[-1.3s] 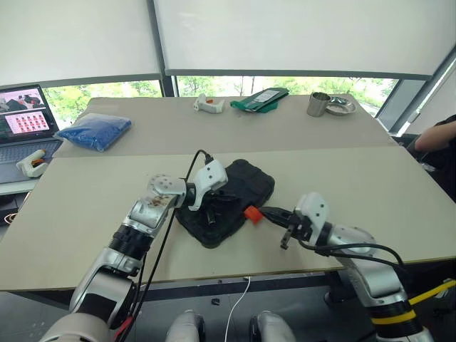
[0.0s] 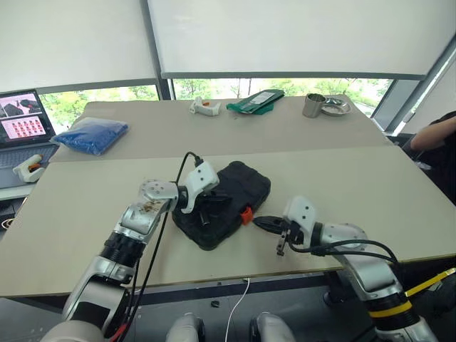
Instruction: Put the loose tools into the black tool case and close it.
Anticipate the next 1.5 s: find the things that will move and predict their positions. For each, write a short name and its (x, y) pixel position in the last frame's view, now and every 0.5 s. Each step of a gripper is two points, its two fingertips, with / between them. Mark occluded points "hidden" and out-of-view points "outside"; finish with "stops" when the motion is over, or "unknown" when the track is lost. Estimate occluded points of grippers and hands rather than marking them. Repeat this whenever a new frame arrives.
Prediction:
orange tool case latch: (247, 215) (245, 216) (240, 214) (237, 214)
right gripper: (253, 222)/(254, 219) (249, 220)/(250, 217) (241, 222)/(241, 219) (234, 226)/(235, 223)

